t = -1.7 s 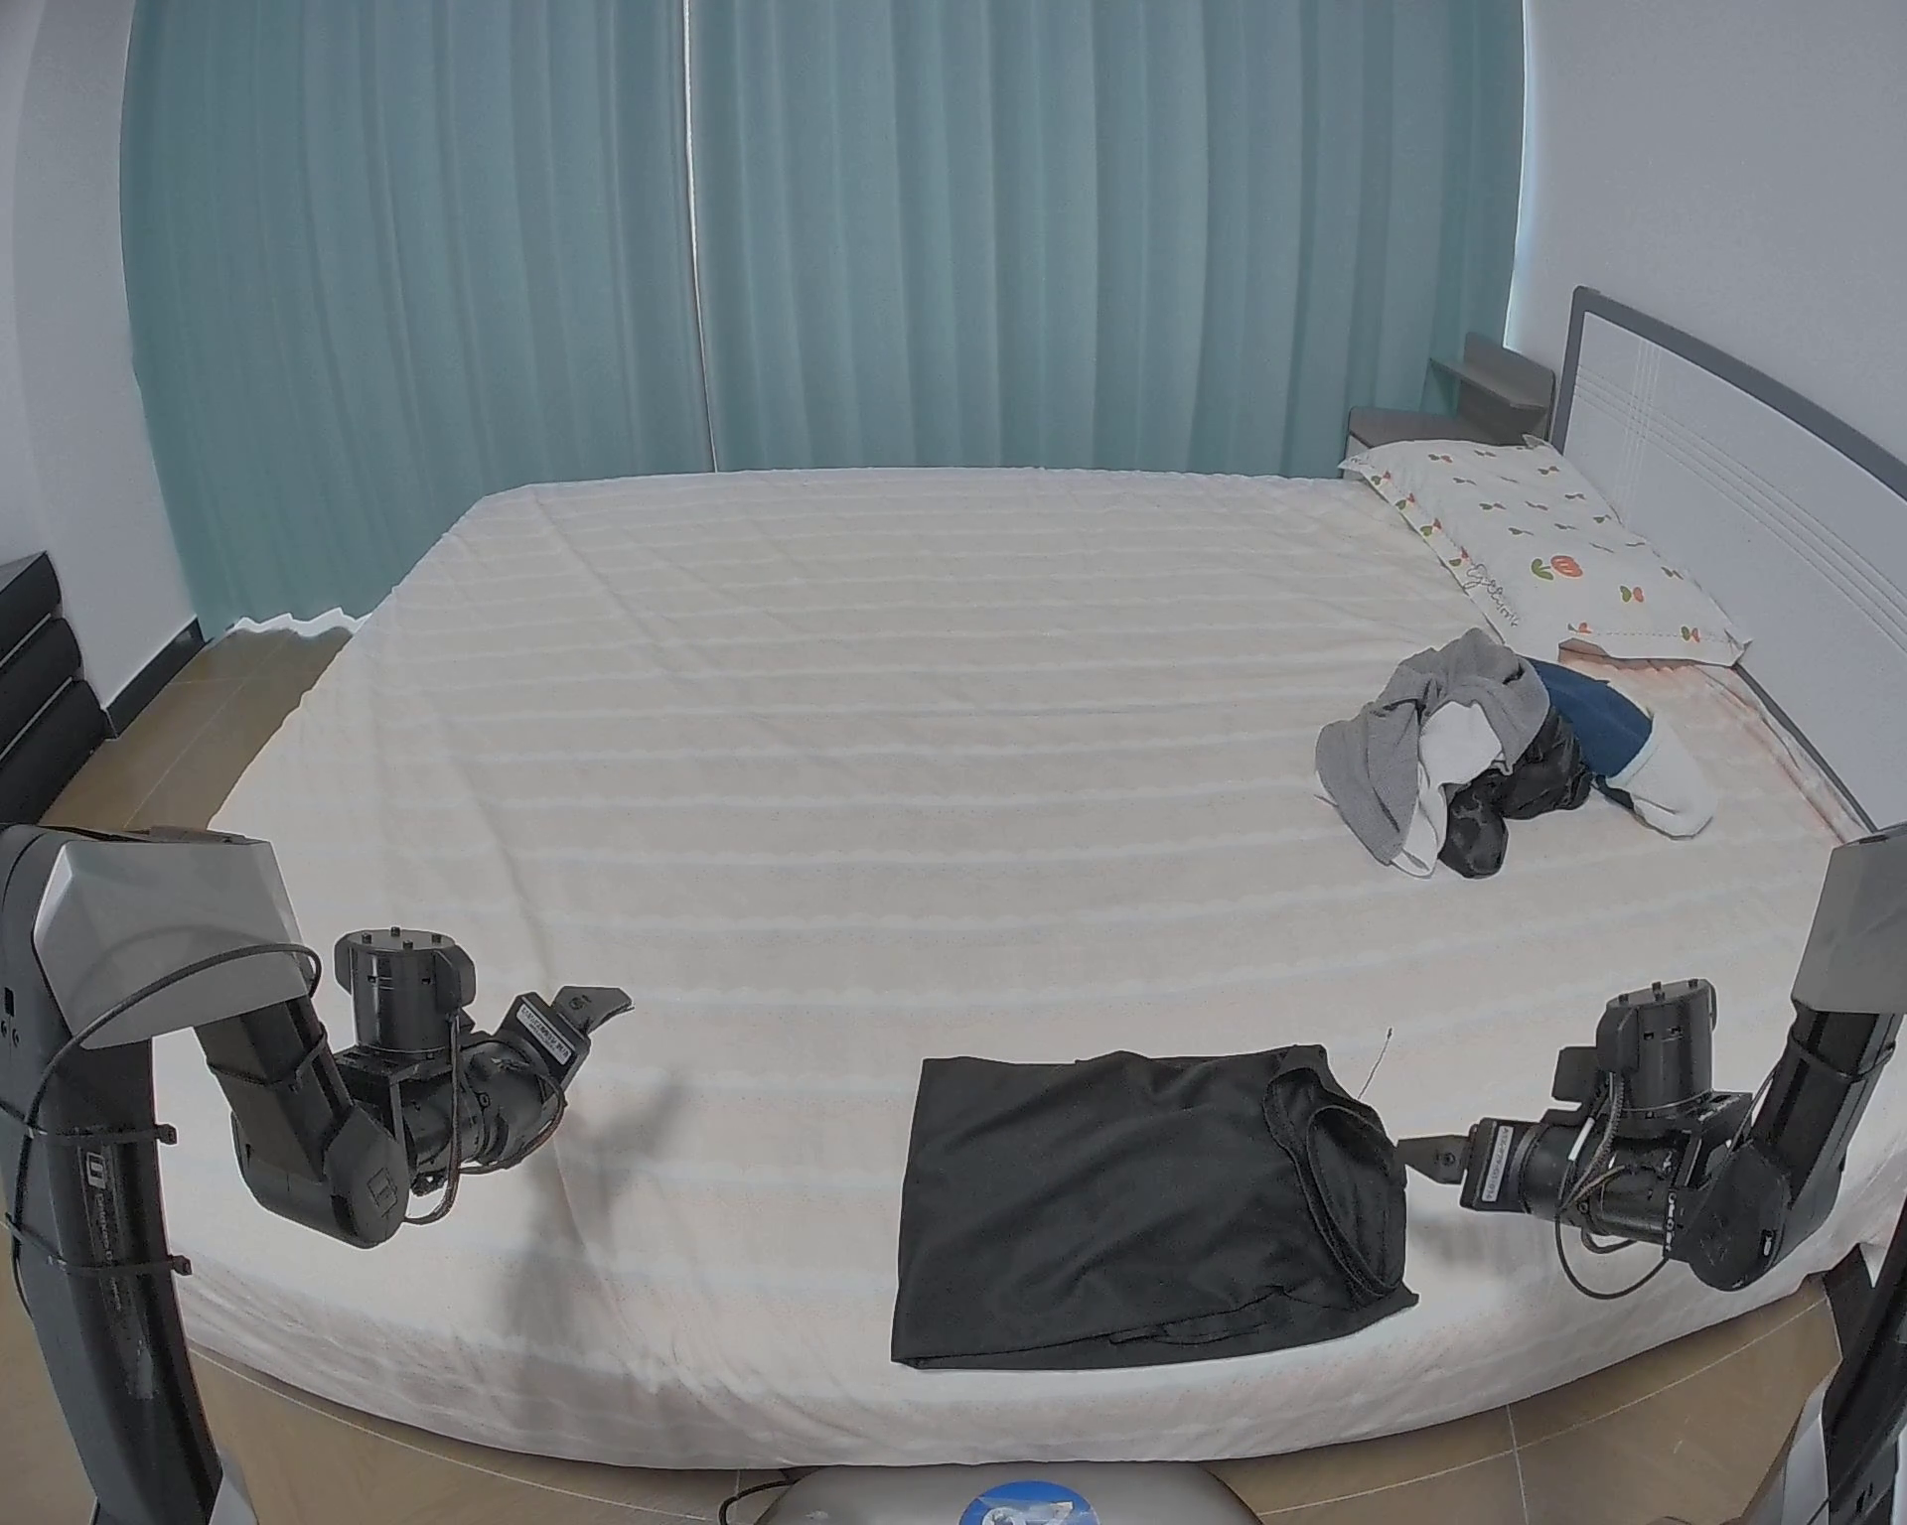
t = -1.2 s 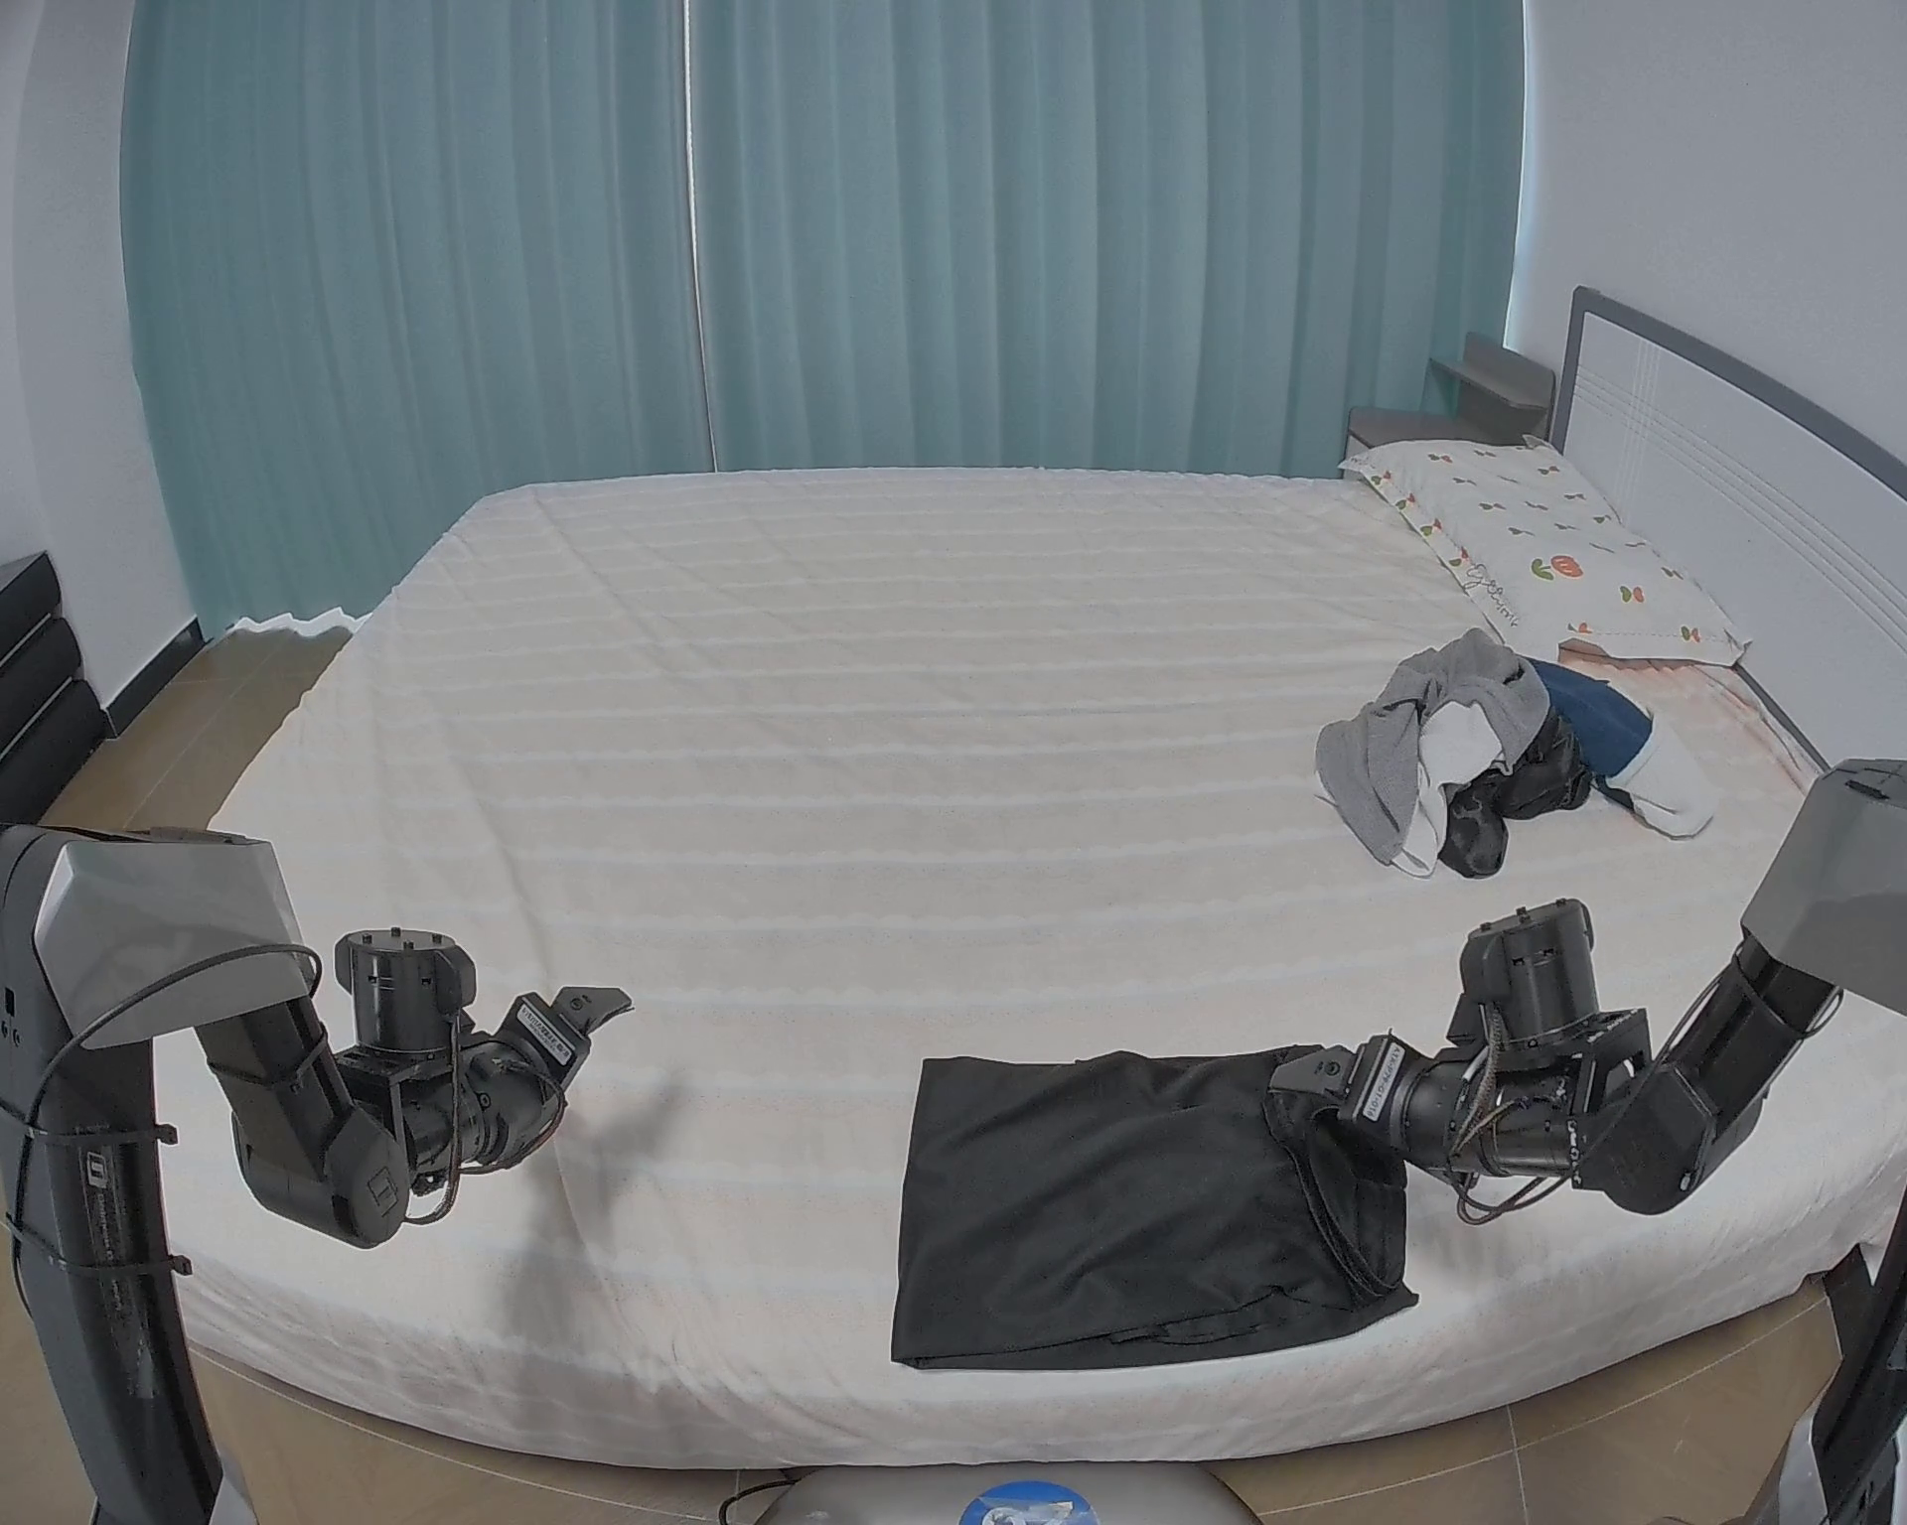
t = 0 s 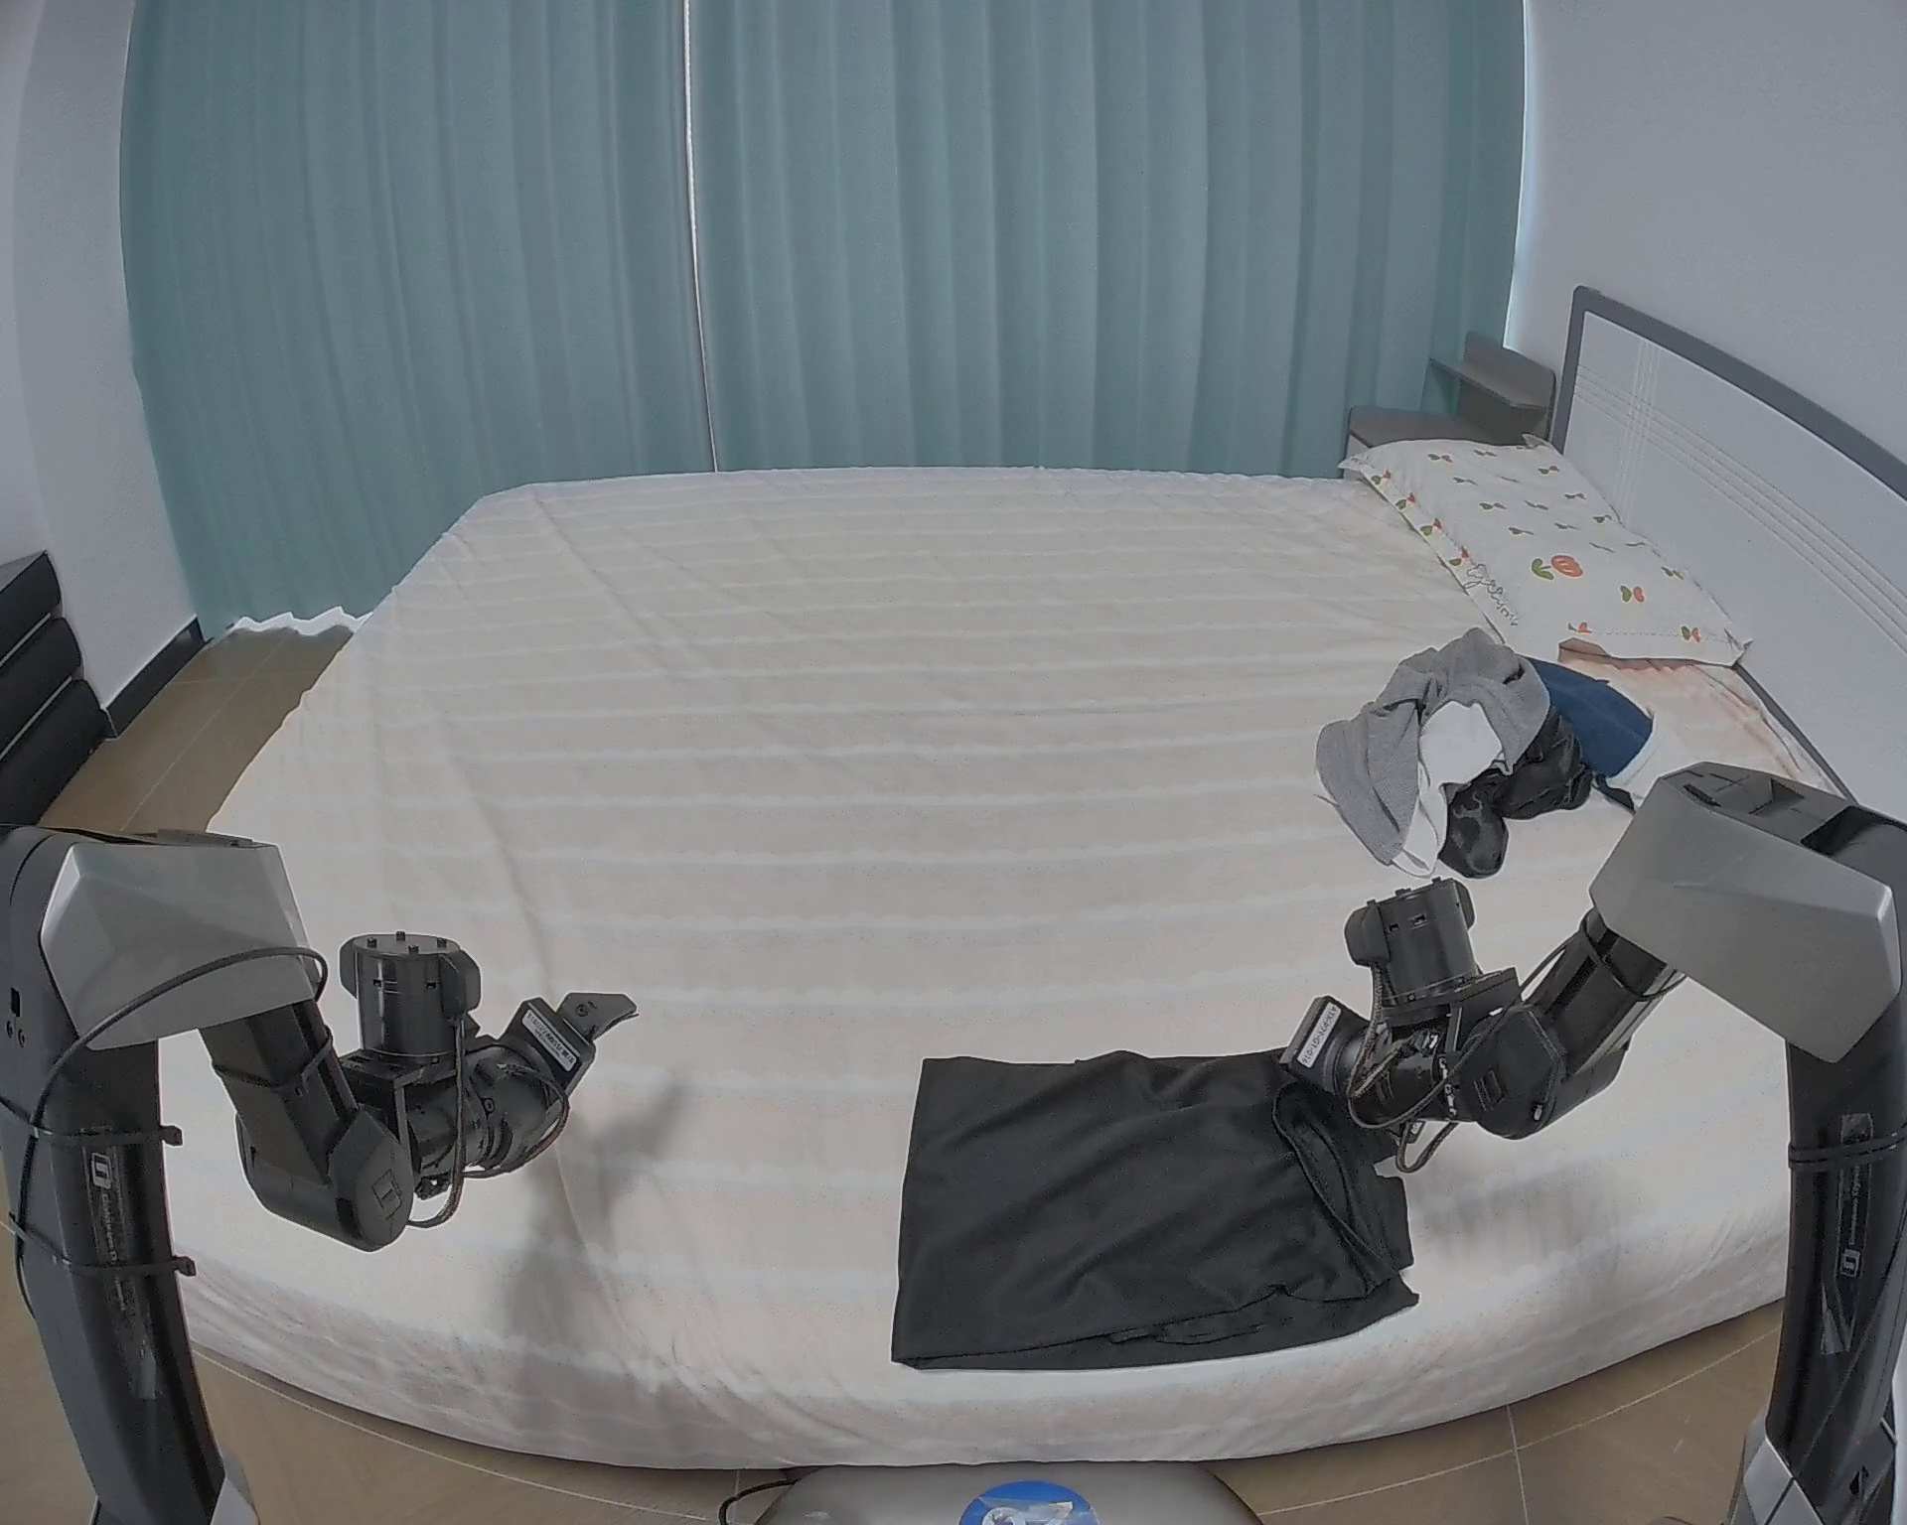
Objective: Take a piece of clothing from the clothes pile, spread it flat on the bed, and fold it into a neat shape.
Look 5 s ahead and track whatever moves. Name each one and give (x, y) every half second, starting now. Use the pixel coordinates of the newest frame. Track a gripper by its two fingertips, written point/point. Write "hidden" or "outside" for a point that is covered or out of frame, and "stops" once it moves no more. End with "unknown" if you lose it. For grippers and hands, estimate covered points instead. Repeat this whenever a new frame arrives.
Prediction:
robot's right gripper: (1314, 1057)/(1323, 1063) (1337, 1071)/(1345, 1078) (1325, 1044)/(1410, 1118) (1318, 1184)/(1416, 1203) (1377, 1257)/(1387, 1257) (1403, 1263)/(1408, 1263) (1377, 1255)/(1465, 1265) (1356, 1059)/(1436, 1115) (1269, 1024)/(1356, 1087) (1341, 1033)/(1345, 1036) (1361, 1034)/(1365, 1037)

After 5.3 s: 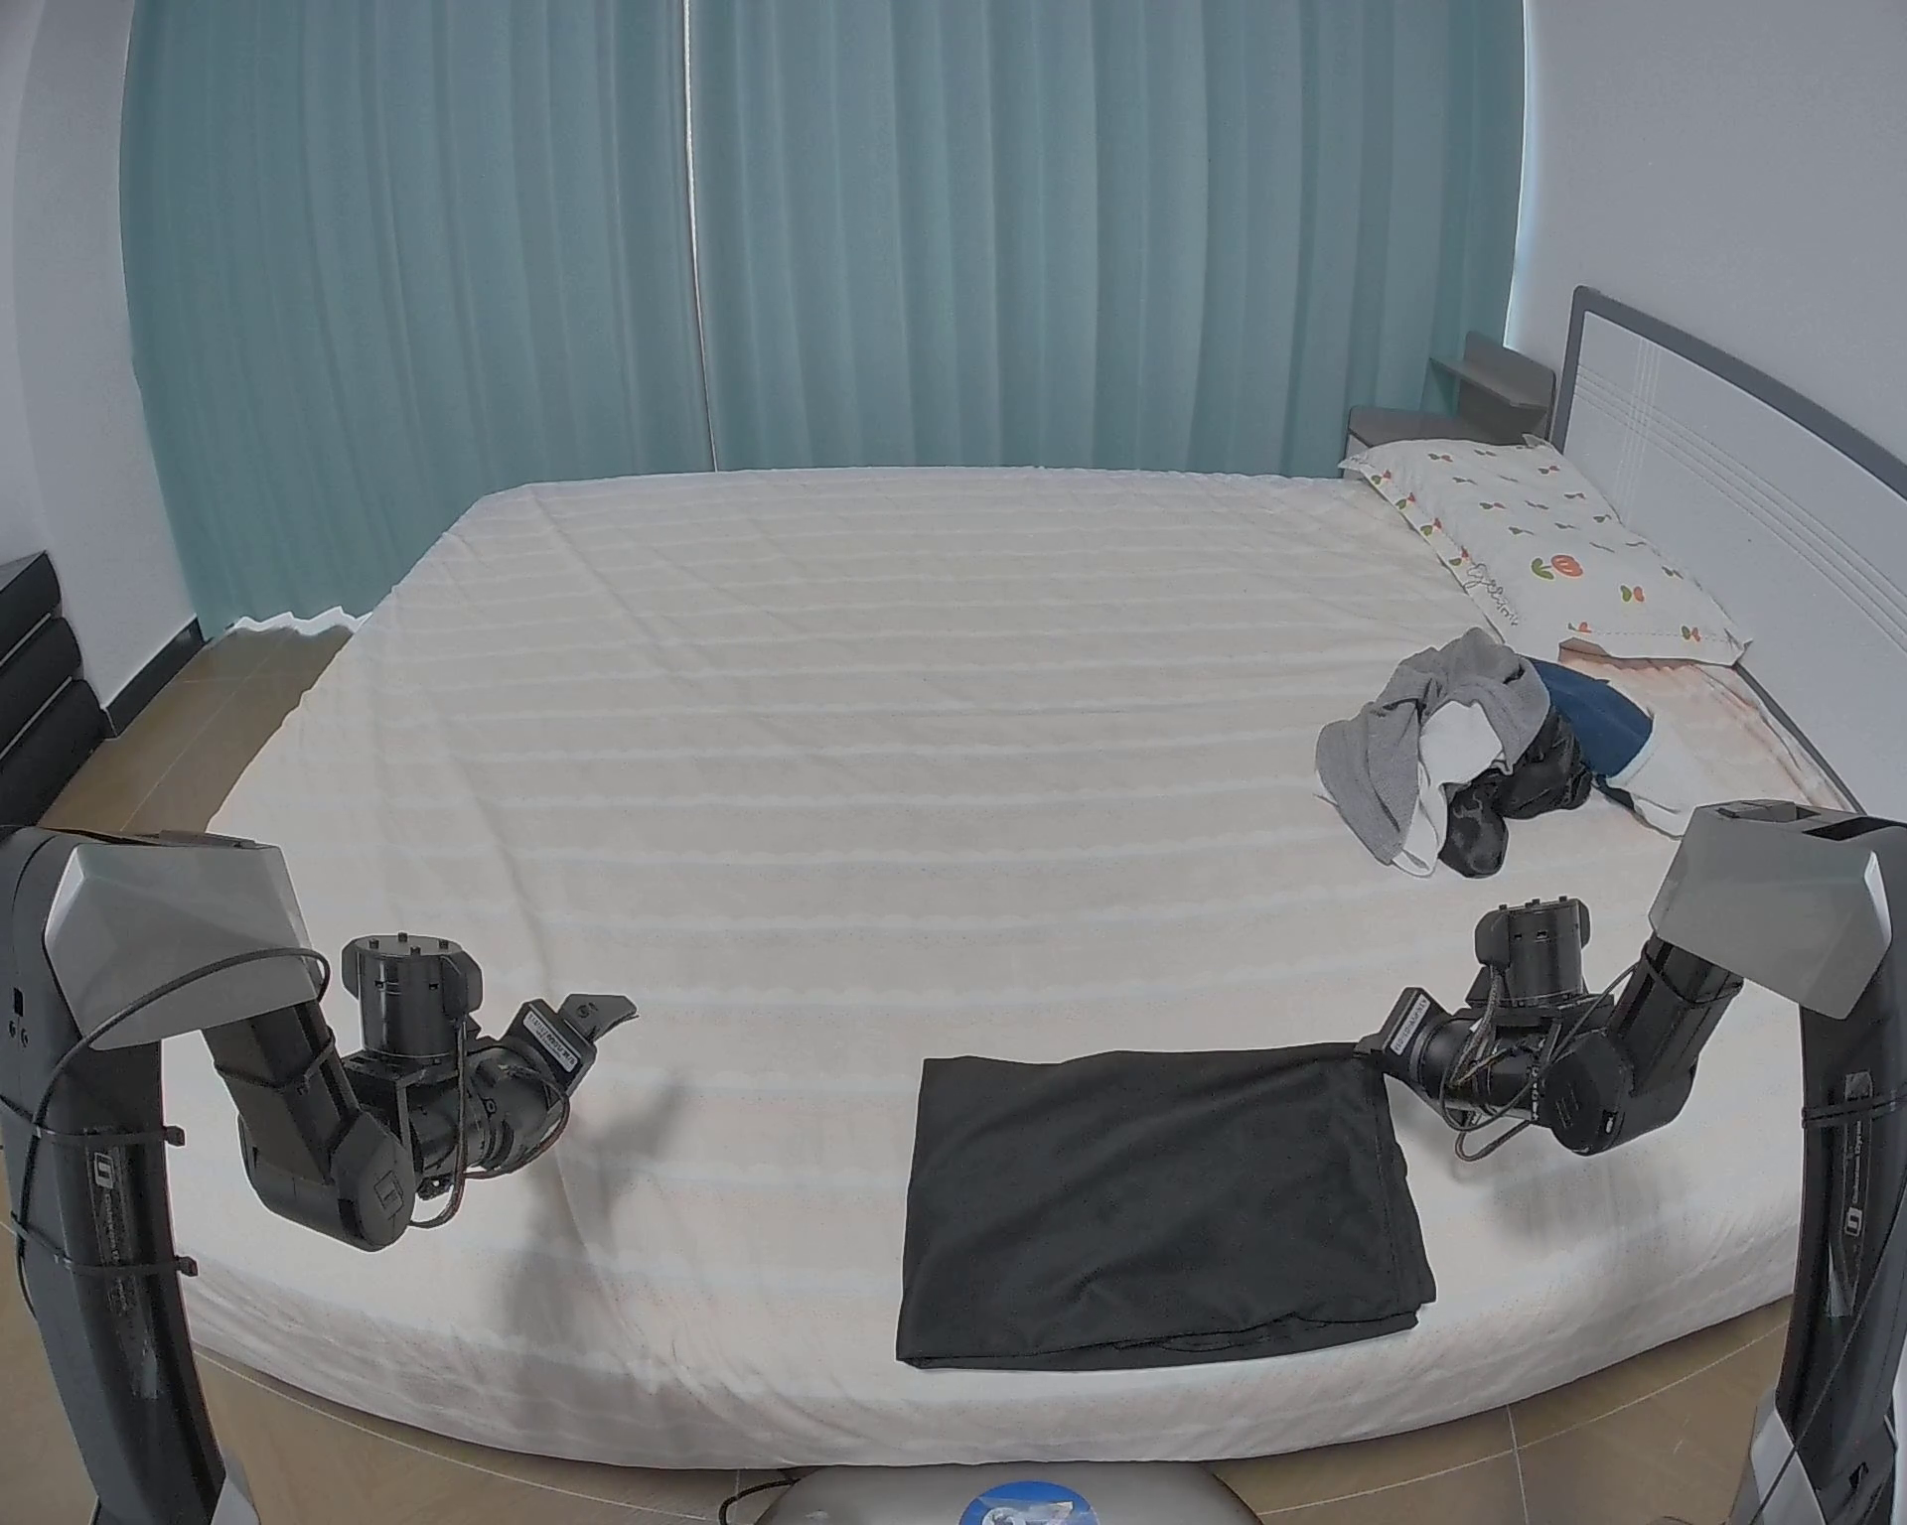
robot's right gripper: (1364, 1032)/(1385, 1051) (1349, 1053)/(1419, 1121) (1357, 1193)/(1430, 1222) (1380, 1262)/(1408, 1268) (1411, 1287)/(1415, 1288) (1397, 1269)/(1446, 1277) (1386, 1054)/(1450, 1113) (1329, 1002)/(1391, 1068) (1375, 1028)/(1378, 1032) (1375, 1021)/(1389, 1038) (1405, 936)/(1432, 1034)

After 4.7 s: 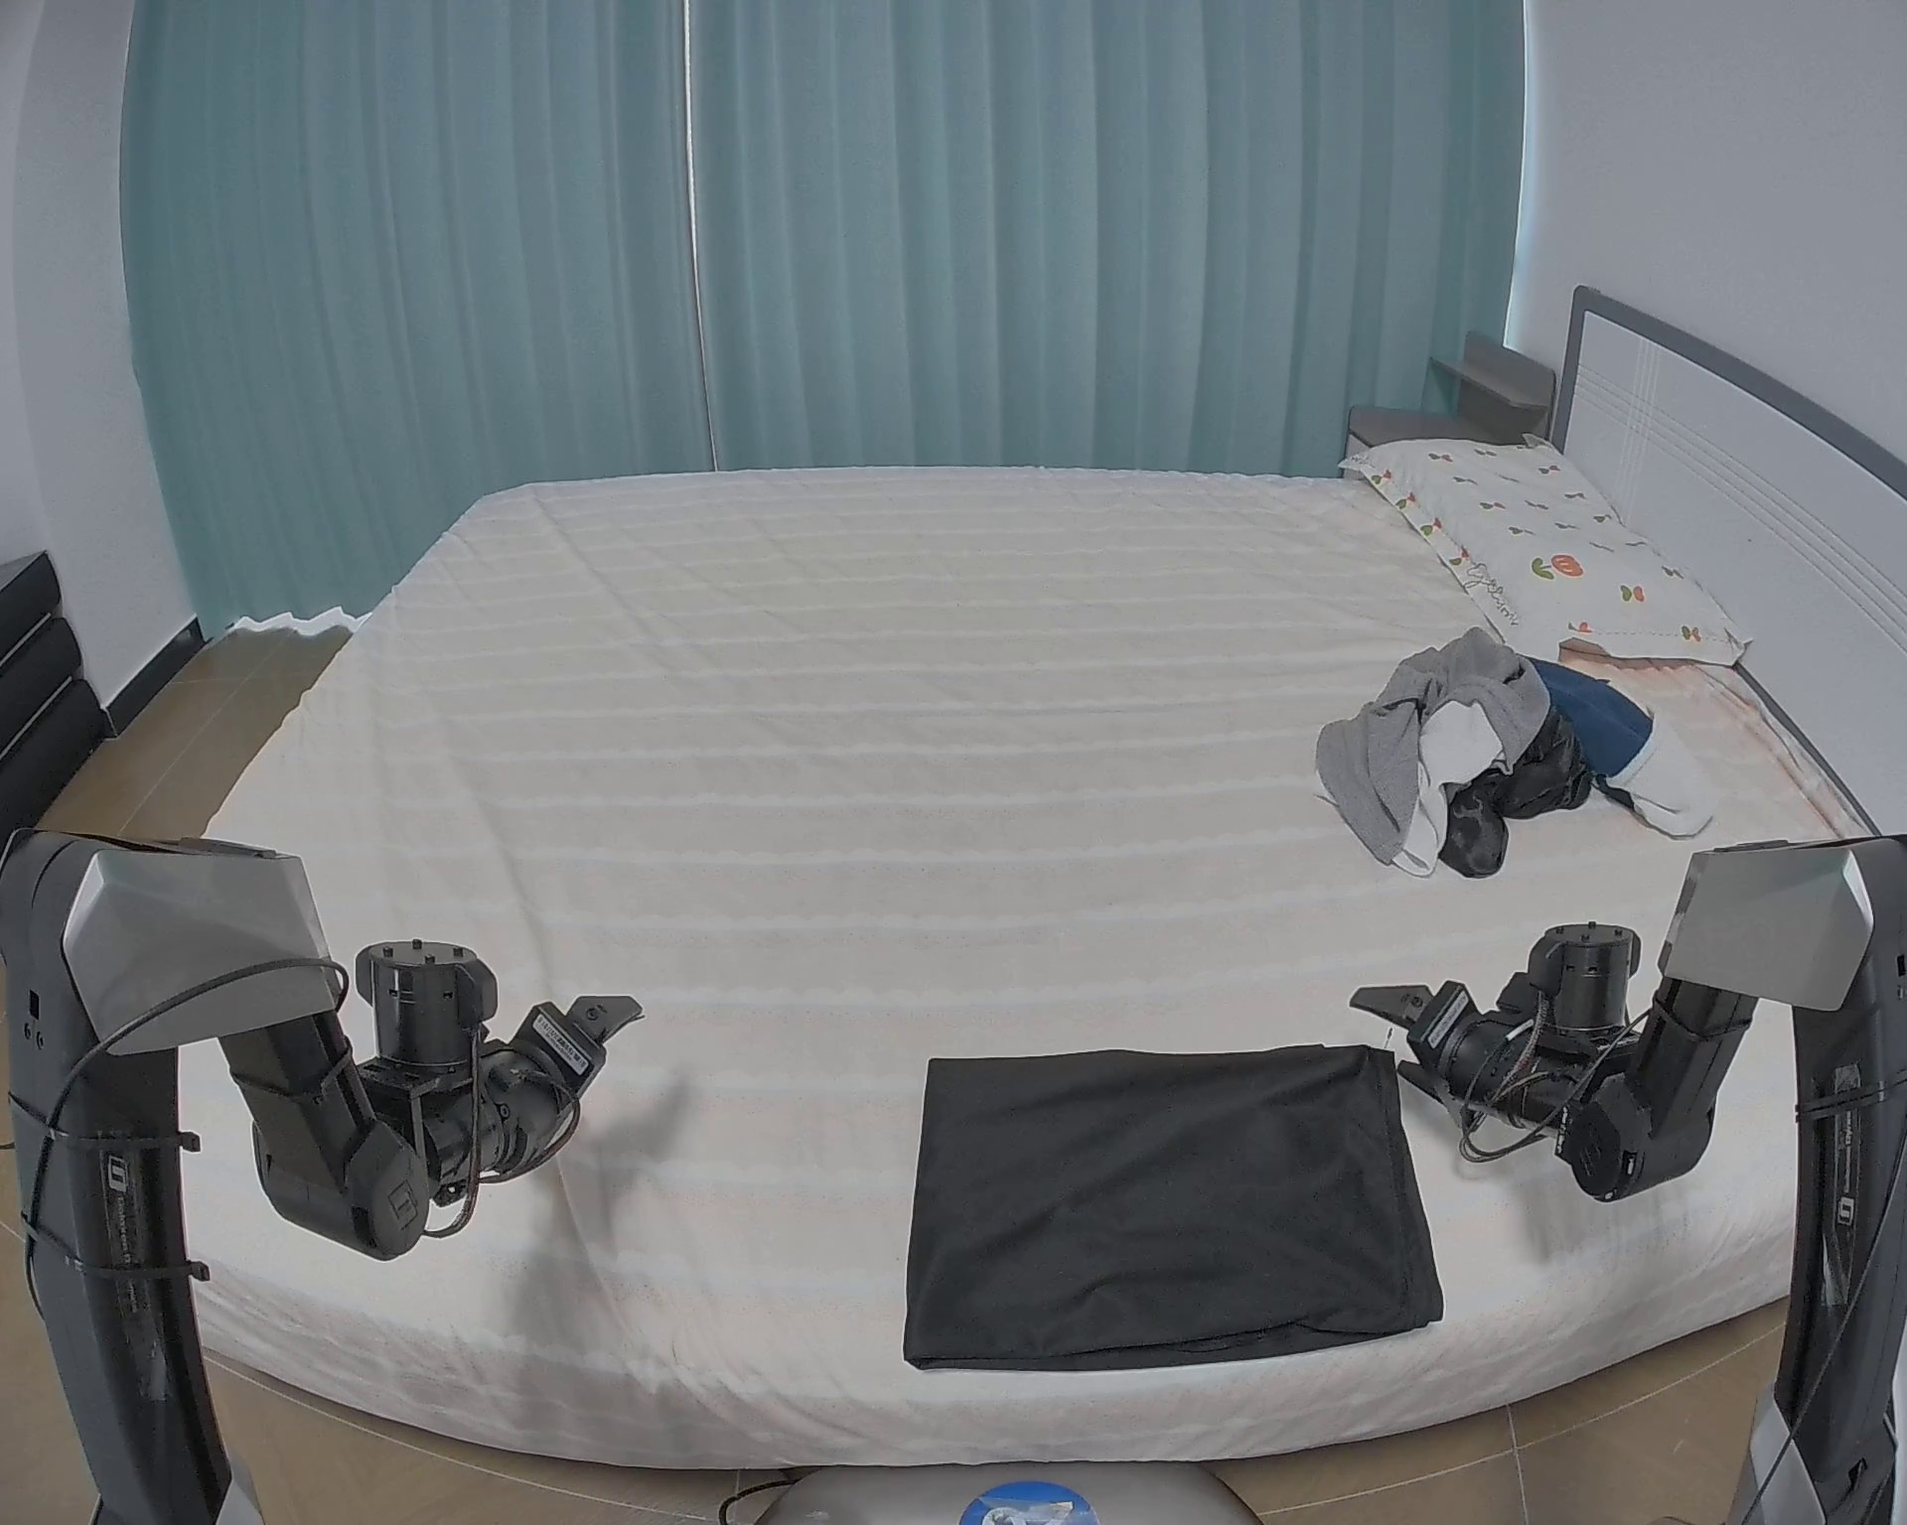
black folded trousers: (1168, 1206) (1165, 1193) (1162, 1179) (1144, 1166) (1049, 1176) (948, 1188) stops
robot's left gripper: (570, 1100)/(636, 1008) (597, 1120)/(665, 1027) (604, 1121)/(672, 1028) (625, 1106)/(691, 1010) (649, 1110)/(719, 1015) (652, 1126)/(734, 1044) (660, 1154)/(754, 1082) (676, 1172)/(781, 1113) (686, 1178)/(792, 1121) (734, 1155)/(741, 1151) (720, 1137)/(728, 1133)
robot's right gripper: (1368, 977)/(1411, 1052) (1411, 933)/(1437, 1031) (1409, 937)/(1436, 1035) stops

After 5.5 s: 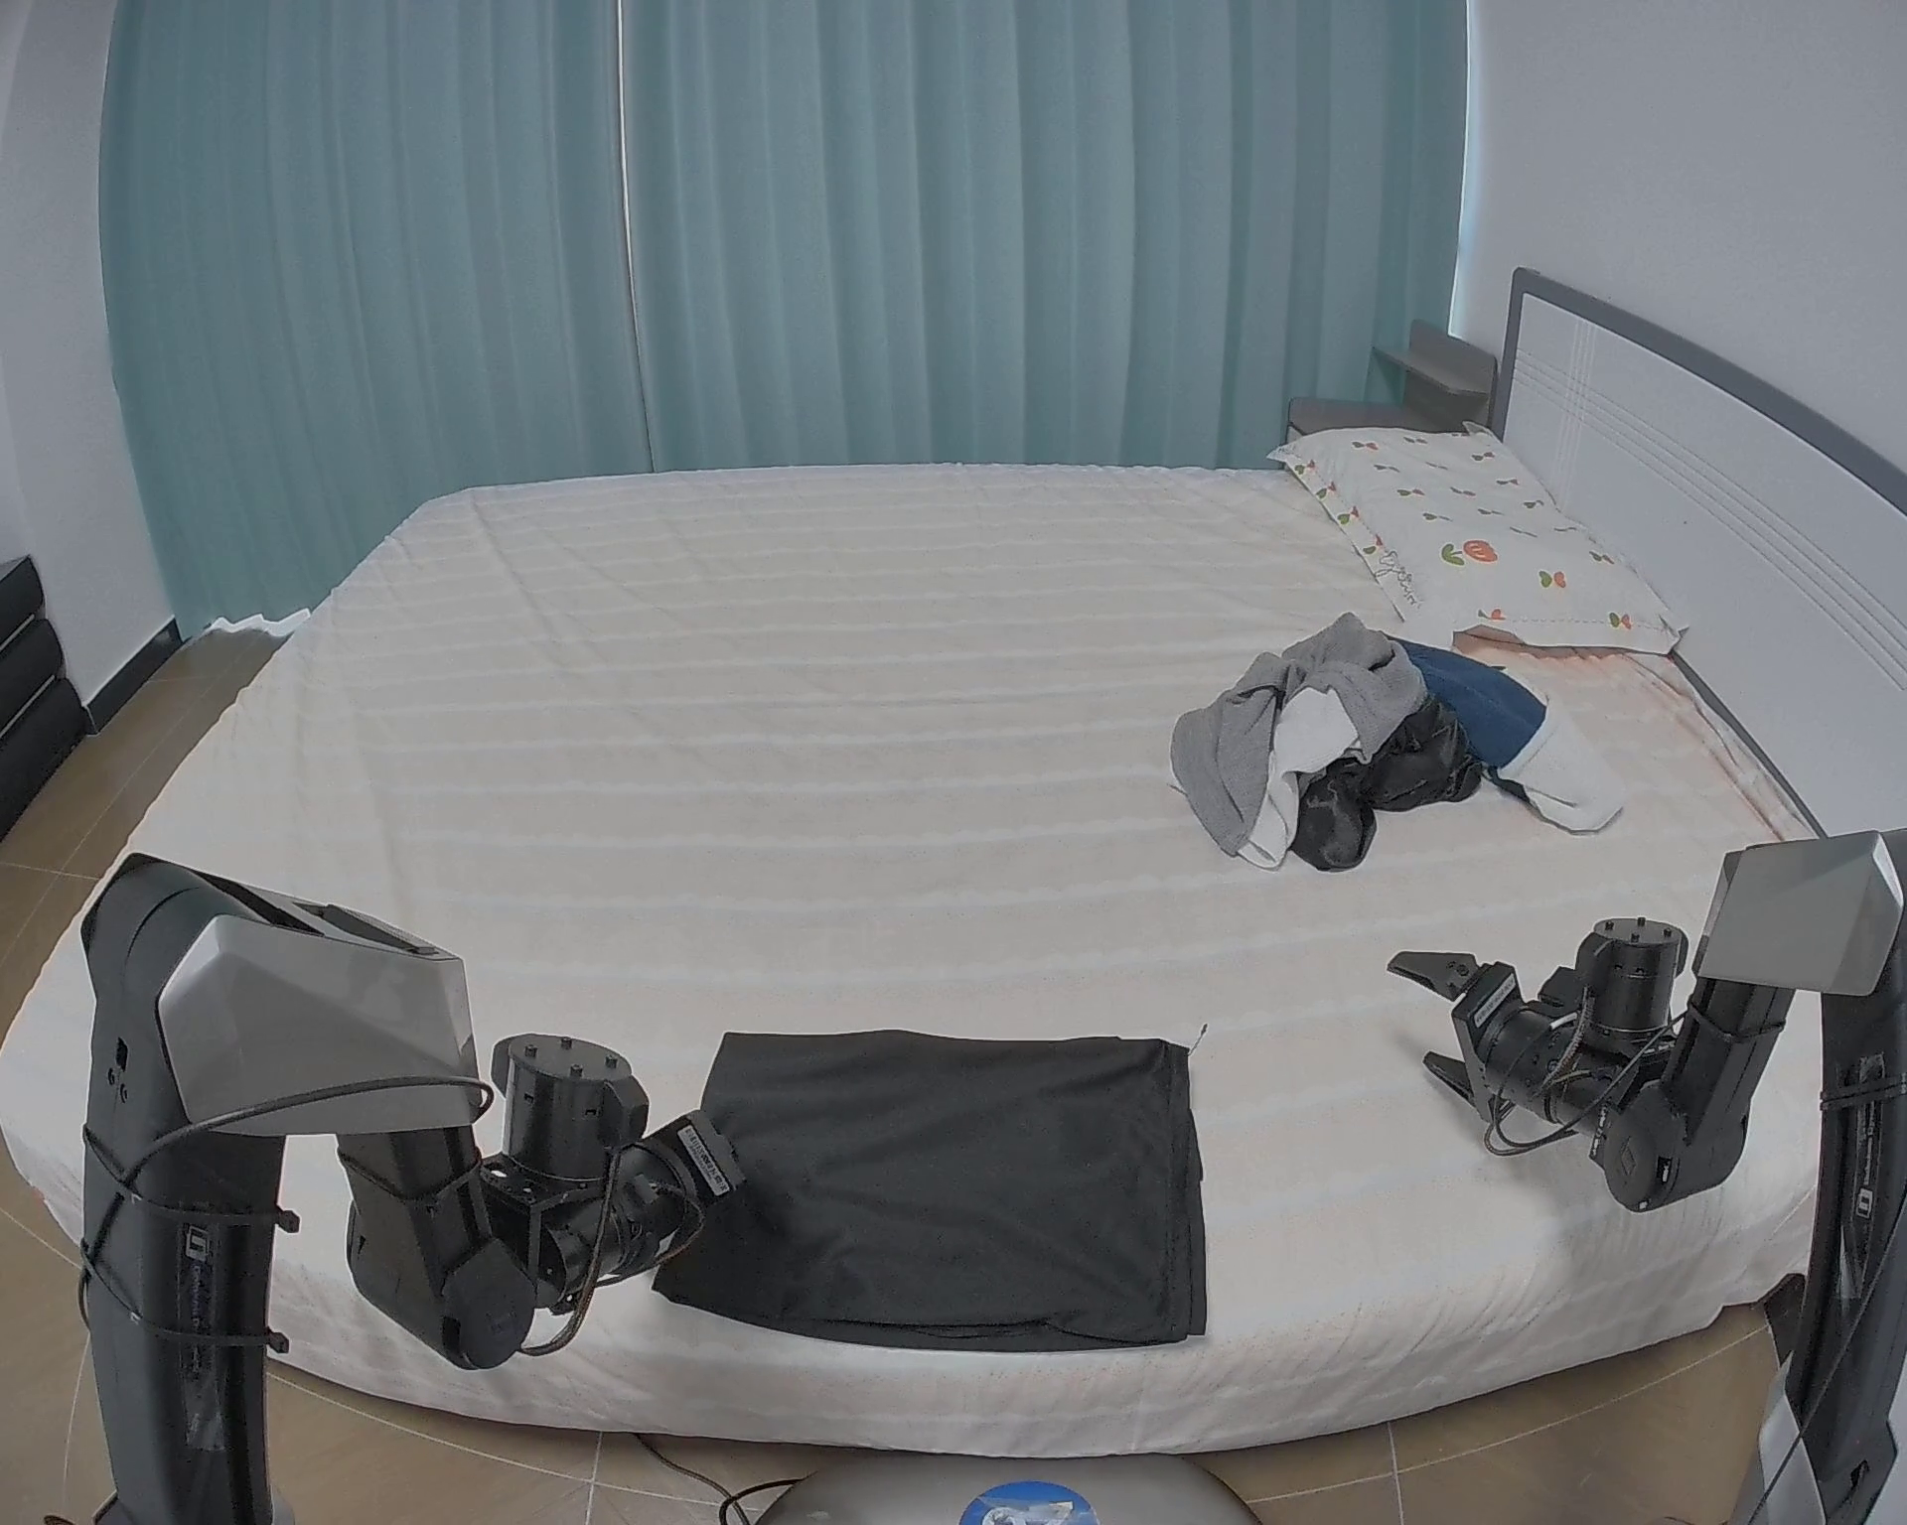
robot's left gripper: (714, 1146)/(722, 1142) (706, 1148)/(714, 1143) (703, 1145)/(710, 1140) (700, 1144)/(708, 1140) (701, 1150)/(709, 1146) (658, 1179)/(755, 1123) (608, 1110)/(704, 1042) (437, 947)/(537, 875) (184, 933)/(282, 884) (69, 1145)/(171, 1170) (78, 1259)/(207, 1324)
robot's right gripper: (1402, 952)/(1433, 1045) (1401, 953)/(1433, 1046) (1401, 953)/(1433, 1046) (1401, 953)/(1433, 1046) (1401, 954)/(1433, 1047) (1401, 954)/(1433, 1048) (1406, 955)/(1447, 1042) (1536, 896)/(1595, 961) (1684, 1012)/(1748, 1018) (1737, 1282)/(1822, 1207) (1794, 1276)/(1894, 1209)

